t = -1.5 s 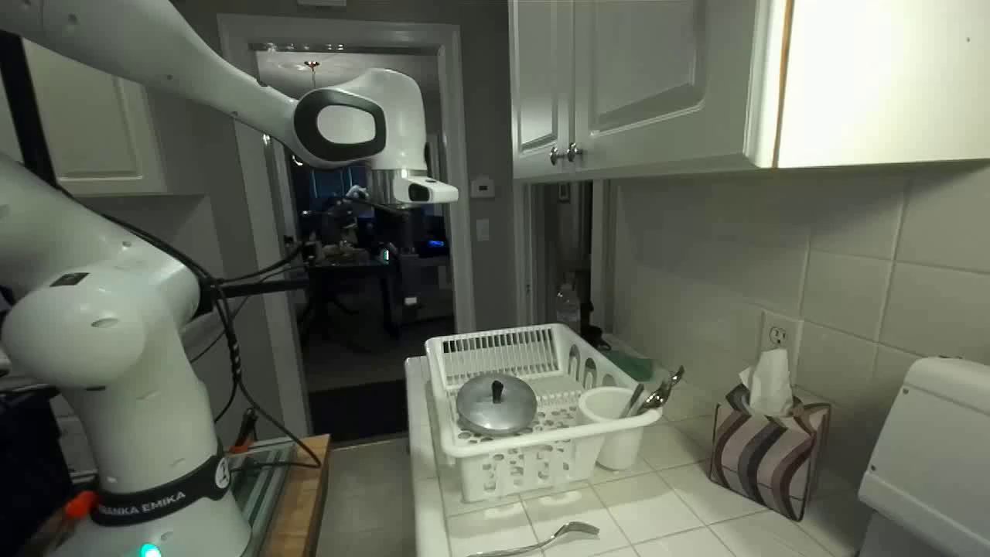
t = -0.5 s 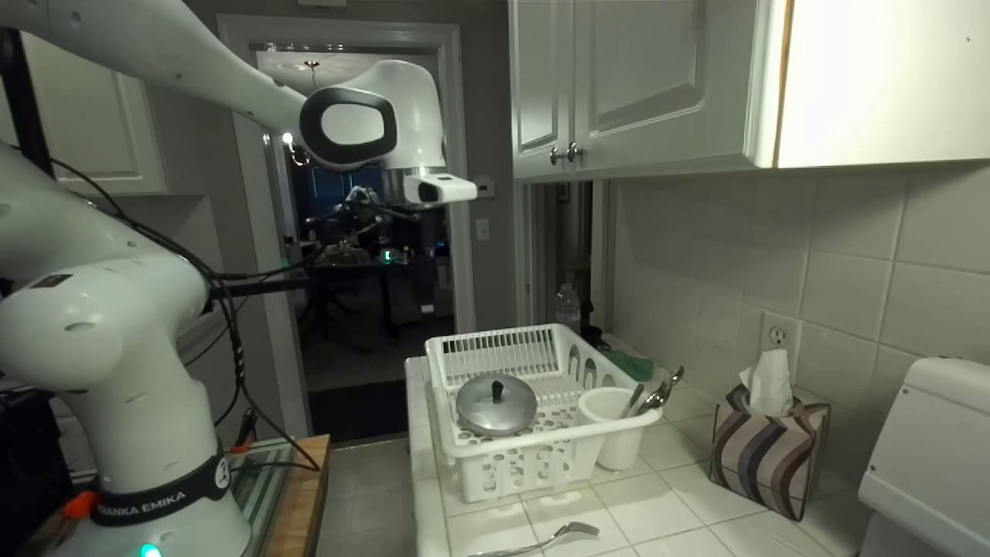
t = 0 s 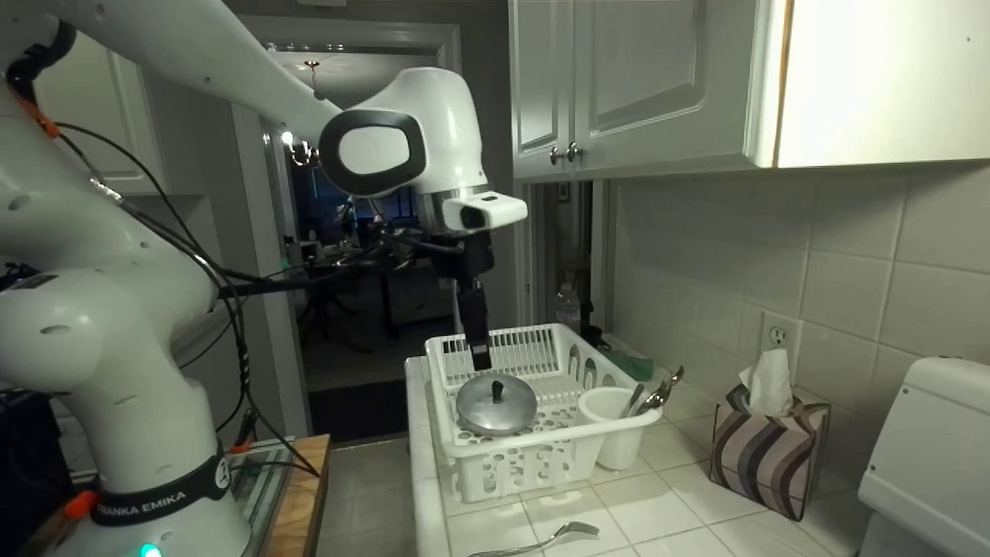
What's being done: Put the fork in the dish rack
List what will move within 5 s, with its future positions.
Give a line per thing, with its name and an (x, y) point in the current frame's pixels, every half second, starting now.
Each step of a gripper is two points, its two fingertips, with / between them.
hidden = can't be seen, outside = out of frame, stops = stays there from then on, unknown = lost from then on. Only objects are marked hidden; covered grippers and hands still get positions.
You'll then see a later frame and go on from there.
gripper: (483, 366)/(481, 341) (511, 434)/(506, 398) (542, 488)/(542, 439) (549, 513)/(553, 460) (566, 511)/(561, 461) (560, 540)/(563, 484) (564, 549)/(570, 492) outside/(579, 518) outside/(587, 533) outside/(589, 514) outside/(581, 531)

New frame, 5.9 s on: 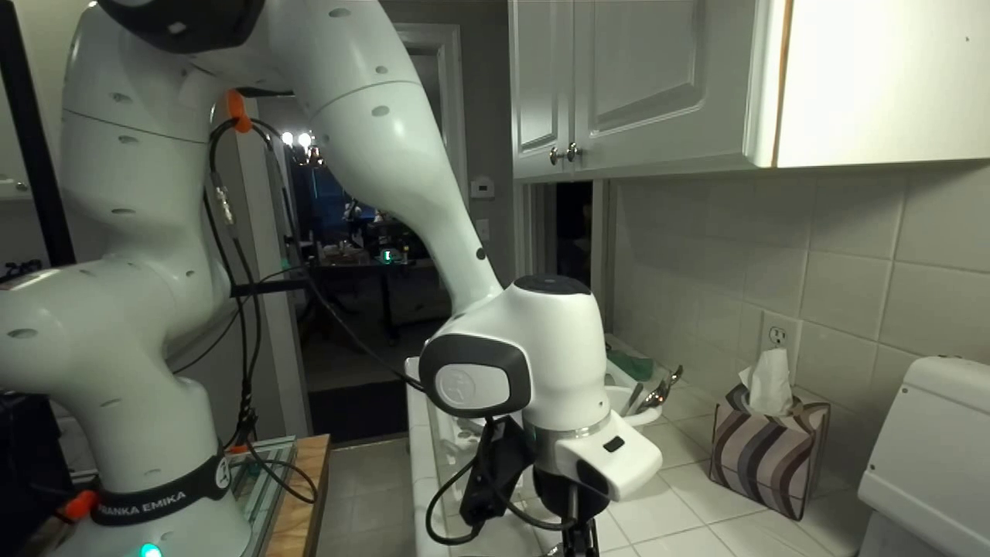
gripper: outside/(582, 551) outside/(577, 522) outside/(574, 524) outside/(557, 533) outside/(534, 552) outside/(548, 551) outside/(553, 541) outside/(559, 548) outside/(565, 555) outside outside

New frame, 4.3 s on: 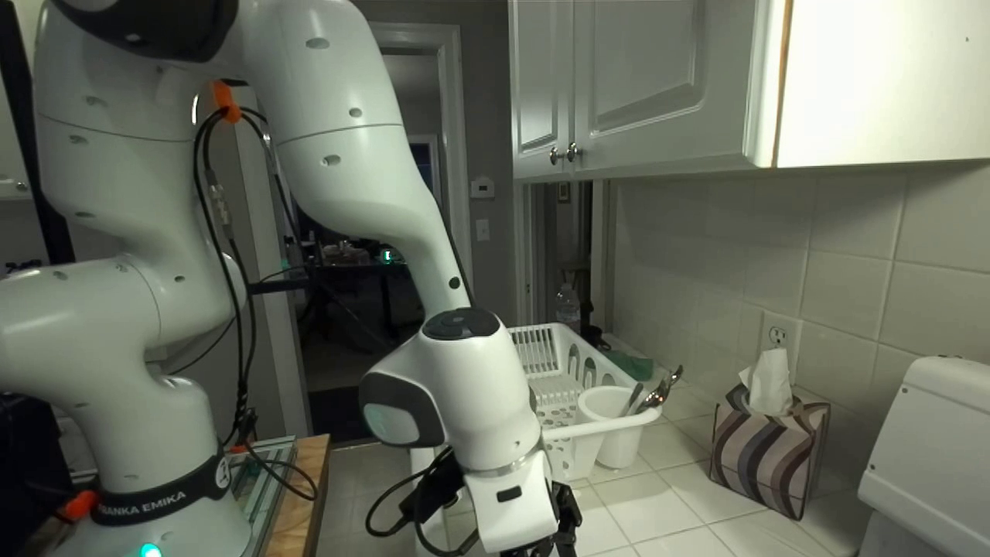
silver fork: hidden hidden hidden hidden (584, 530) (632, 454) (641, 368) (638, 351) (635, 340) (639, 354) (638, 359)
gripper: outside outside outside outside outside (684, 453)/(683, 450) (682, 344)/(681, 342) (664, 301)/(663, 300) (669, 318)/(667, 317) (676, 330)/(675, 329) (673, 336)/(672, 335)

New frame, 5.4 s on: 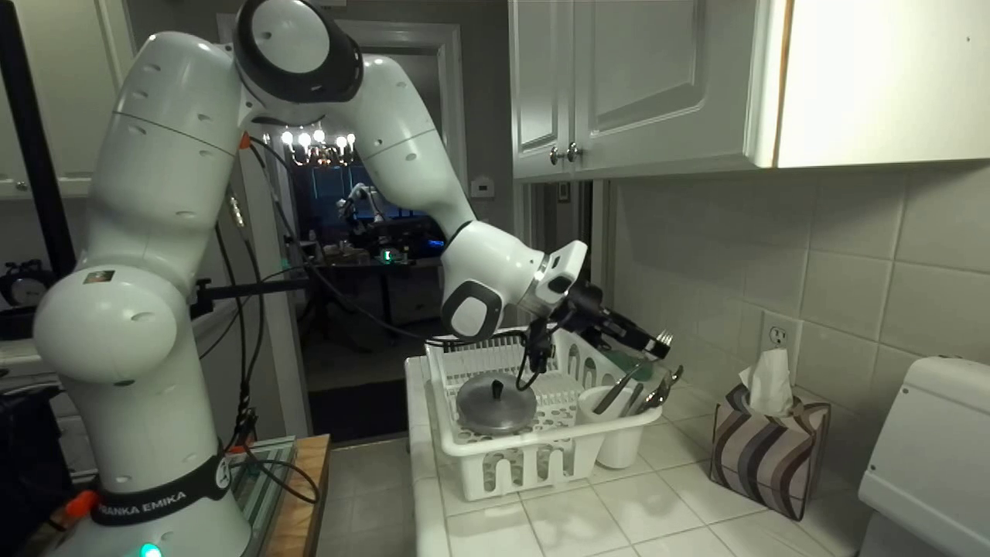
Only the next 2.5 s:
silver fork: (634, 373) (631, 403) (631, 409) stops
gripper: (665, 350)/(664, 350) (655, 366)/(649, 361) (644, 367)/(627, 352) (615, 402)/(593, 372) (599, 450)/(575, 414) (593, 375)/(571, 347)

